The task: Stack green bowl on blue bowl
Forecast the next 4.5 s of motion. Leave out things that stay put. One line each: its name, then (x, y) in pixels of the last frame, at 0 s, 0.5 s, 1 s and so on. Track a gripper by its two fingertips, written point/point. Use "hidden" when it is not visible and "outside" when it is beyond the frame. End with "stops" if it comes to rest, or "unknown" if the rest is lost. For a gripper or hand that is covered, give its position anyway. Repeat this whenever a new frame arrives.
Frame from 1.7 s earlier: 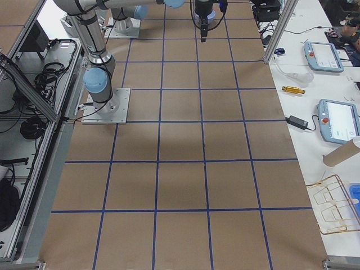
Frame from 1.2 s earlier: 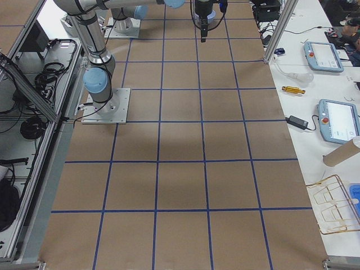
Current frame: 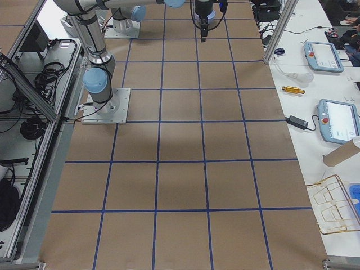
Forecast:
robot's left gripper: outside outside outside (200, 8)/(199, 8) (198, 10)/(198, 10) (202, 6)/(194, 7) outside outside outside outside

